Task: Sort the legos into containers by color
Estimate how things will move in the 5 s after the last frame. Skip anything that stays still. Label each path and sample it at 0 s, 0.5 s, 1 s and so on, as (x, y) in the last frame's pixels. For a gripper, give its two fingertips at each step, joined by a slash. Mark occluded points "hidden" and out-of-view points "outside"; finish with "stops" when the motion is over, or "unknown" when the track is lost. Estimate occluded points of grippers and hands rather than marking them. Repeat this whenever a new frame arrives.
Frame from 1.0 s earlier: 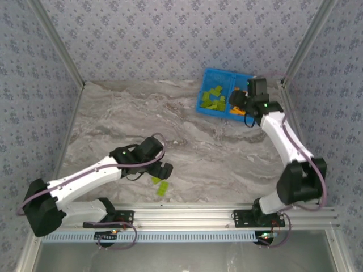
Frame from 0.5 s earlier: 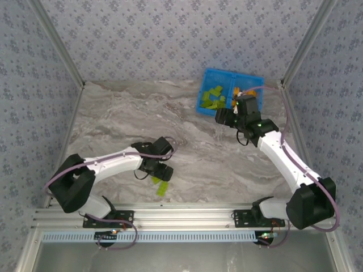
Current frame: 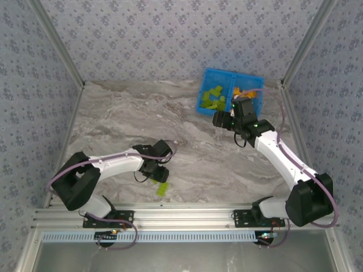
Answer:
green lego brick: (156, 178) hidden hidden hidden hidden (212, 93) stops
robot's left gripper: (154, 175)/(163, 178) (169, 152)/(174, 154) (204, 98)/(209, 100) (214, 88)/(219, 91) (212, 94)/(221, 100) (197, 79)/(210, 86) (137, 117)/(153, 123) (113, 137)/(137, 142) (114, 141)/(137, 146) (119, 140)/(142, 145) (146, 139)/(162, 153)
robot's right gripper: (217, 118)/(233, 121) (216, 117)/(232, 120) (227, 125)/(248, 131) (232, 130)/(253, 136) (232, 134)/(253, 139) (206, 154)/(226, 150) (170, 187)/(190, 179) (155, 192)/(174, 182) (167, 191)/(177, 186) (176, 182)/(182, 179) (207, 121)/(214, 121)

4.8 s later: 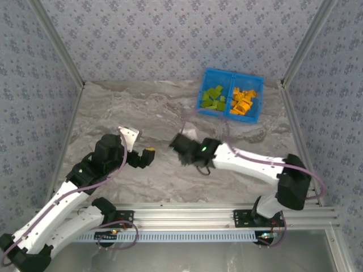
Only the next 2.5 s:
robot's left gripper: (133, 140)/(152, 149) (150, 141)/(164, 157) (145, 140)/(161, 152) (124, 137)/(146, 143) (96, 143)/(117, 141) (99, 131)/(119, 129)
robot's right gripper: (185, 154)/(192, 153) (212, 100)/(218, 100) (213, 91)/(219, 92) (212, 91)/(222, 92) (238, 129)/(257, 130) (249, 134)/(269, 138)

